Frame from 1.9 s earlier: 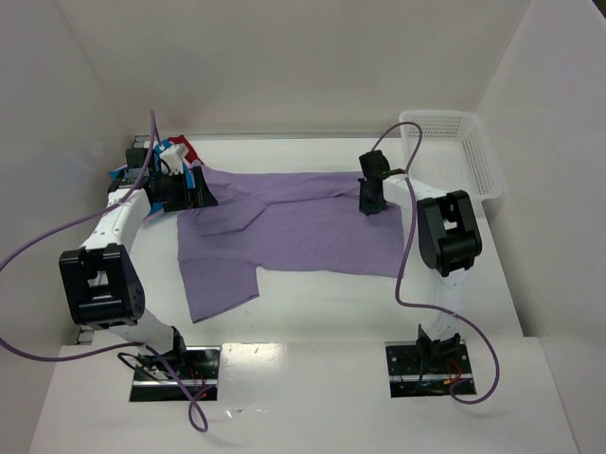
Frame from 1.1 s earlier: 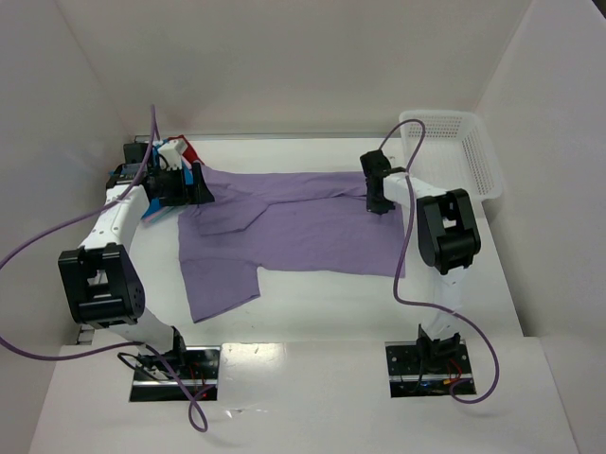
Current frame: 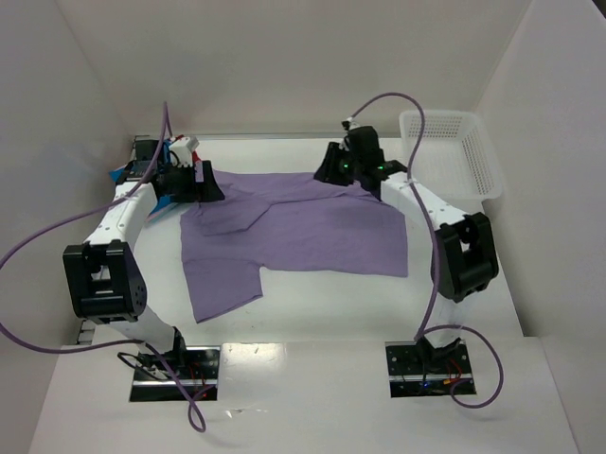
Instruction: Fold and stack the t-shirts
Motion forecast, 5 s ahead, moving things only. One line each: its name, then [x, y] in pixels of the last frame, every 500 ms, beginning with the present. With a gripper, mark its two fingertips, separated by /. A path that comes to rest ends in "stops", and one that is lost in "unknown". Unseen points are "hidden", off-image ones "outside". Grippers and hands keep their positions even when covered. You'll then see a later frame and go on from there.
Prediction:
robot's left gripper: [199, 198]/[224, 197] [198, 212]/[222, 208] [202, 214]/[225, 210] [219, 214]/[238, 211] [225, 221]/[234, 219] [224, 223]/[228, 222] stops
robot's right gripper: [312, 177]/[320, 179] [266, 211]/[273, 212] [254, 211]/[260, 211] [249, 213]/[254, 213] [260, 221]/[264, 222] [251, 221]/[255, 222] [247, 220]/[252, 220] [253, 216]/[259, 217] [255, 213]/[255, 213] [250, 207]/[250, 207] [243, 207]/[254, 206]

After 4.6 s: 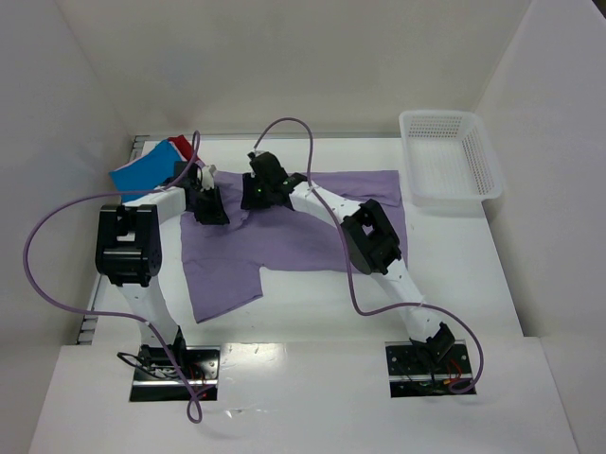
robot's right gripper: [241, 208]/[249, 207] [257, 218]/[268, 217] [264, 219]/[265, 219] [261, 217]/[261, 217] [258, 217]/[259, 217] [248, 211]/[249, 211] [243, 204]/[247, 204] [264, 206]/[264, 206] [259, 222]/[259, 222] [252, 220]/[252, 220] [245, 211]/[245, 211]

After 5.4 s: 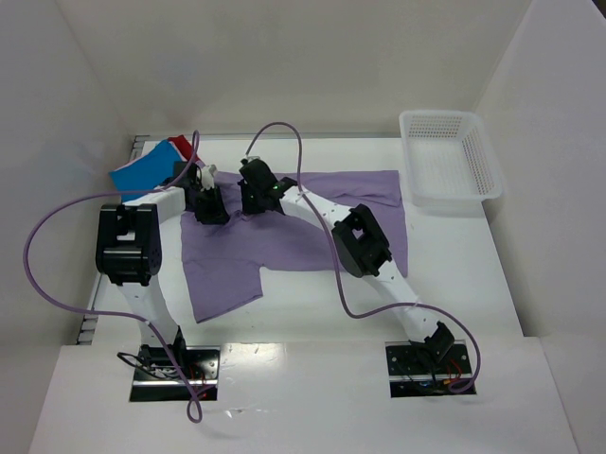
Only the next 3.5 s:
robot's left gripper: [225, 222]/[231, 221] [225, 206]/[233, 204] [228, 210]/[233, 209] [229, 220]/[233, 219] stops
robot's right gripper: [244, 212]/[244, 212] [243, 212]/[243, 212] [243, 212]/[243, 212] [243, 212]/[244, 212] [246, 213]/[254, 212] [251, 218]/[263, 215] [245, 213]/[257, 211] [240, 217]/[252, 214]

